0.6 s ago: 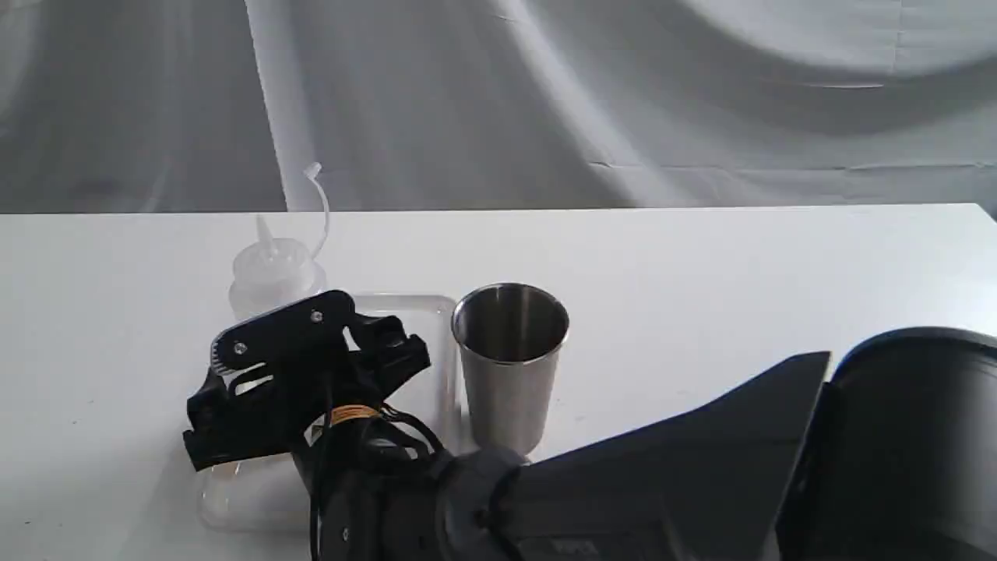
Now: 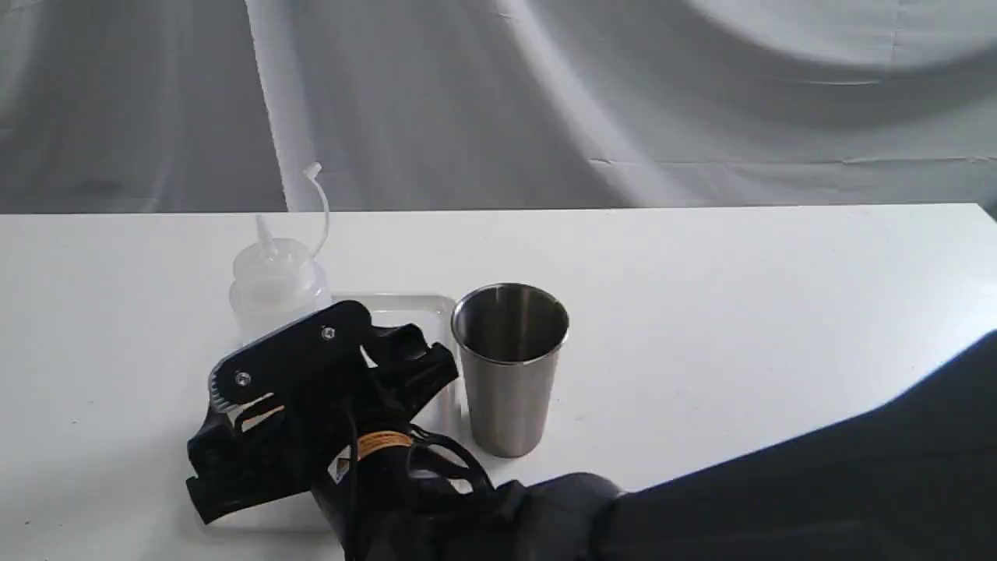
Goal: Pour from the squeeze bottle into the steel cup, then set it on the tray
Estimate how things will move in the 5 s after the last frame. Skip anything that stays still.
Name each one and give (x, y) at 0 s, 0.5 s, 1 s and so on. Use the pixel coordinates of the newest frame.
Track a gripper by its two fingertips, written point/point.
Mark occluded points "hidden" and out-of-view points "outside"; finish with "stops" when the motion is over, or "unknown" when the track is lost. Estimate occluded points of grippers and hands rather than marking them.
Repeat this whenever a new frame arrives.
robot's right gripper: (225, 411)/(358, 340) (230, 429)/(386, 336) (220, 453)/(411, 320) (150, 492)/(383, 273) outside/(359, 299) (338, 514)/(338, 513) outside outside outside outside (945, 559)/(945, 559)

